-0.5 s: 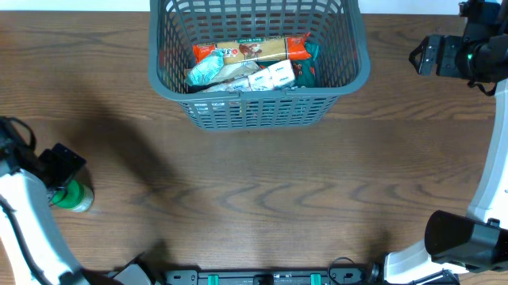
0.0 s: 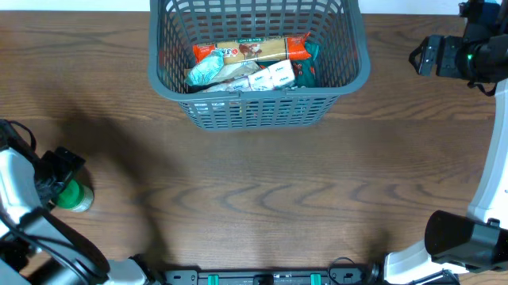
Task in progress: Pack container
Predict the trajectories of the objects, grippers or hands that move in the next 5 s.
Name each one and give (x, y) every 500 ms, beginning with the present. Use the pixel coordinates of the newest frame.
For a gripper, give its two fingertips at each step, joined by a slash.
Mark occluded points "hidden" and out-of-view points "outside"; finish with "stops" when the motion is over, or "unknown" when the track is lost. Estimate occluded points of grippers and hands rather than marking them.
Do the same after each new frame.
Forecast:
green-lidded jar: (74, 196) (76, 196) (78, 195) hidden hidden hidden hidden (223, 43) stops
robot's left gripper: (52, 204)/(79, 170) (64, 208)/(89, 177) (70, 209)/(92, 180) (73, 200)/(90, 180) (49, 50)/(82, 39) outside/(220, 15) (220, 30)/(229, 54) outside/(206, 31) (78, 81)/(138, 95) (116, 154)/(162, 155) (125, 162)/(168, 164)
robot's right gripper: (418, 57)/(466, 62) (418, 58)/(465, 63) (417, 61)/(464, 66) (417, 62)/(464, 68) (416, 64)/(463, 69) (416, 66)/(463, 72) (415, 66)/(462, 72) (420, 23)/(467, 26) (425, 49)/(478, 54) (368, 122)/(415, 124) (369, 157)/(414, 159)

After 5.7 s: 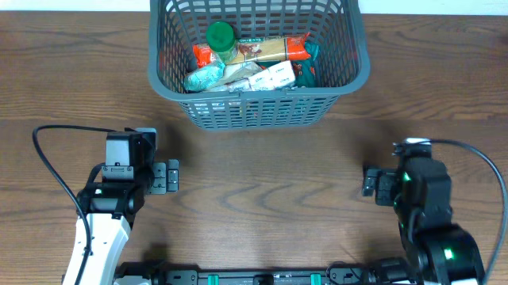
robot's left gripper: (130, 167)/(171, 168) (130, 166)/(171, 168) (130, 167)/(171, 168) (130, 167)/(171, 168) (130, 167)/(171, 168) (127, 164)/(169, 165) (93, 142)/(147, 142) (106, 142)/(155, 141) (119, 157)/(164, 156) (130, 160)/(174, 162) (133, 159)/(177, 163)
robot's right gripper: (372, 163)/(419, 165) (377, 150)/(424, 154) (353, 159)/(395, 158) (349, 161)/(391, 157) stops

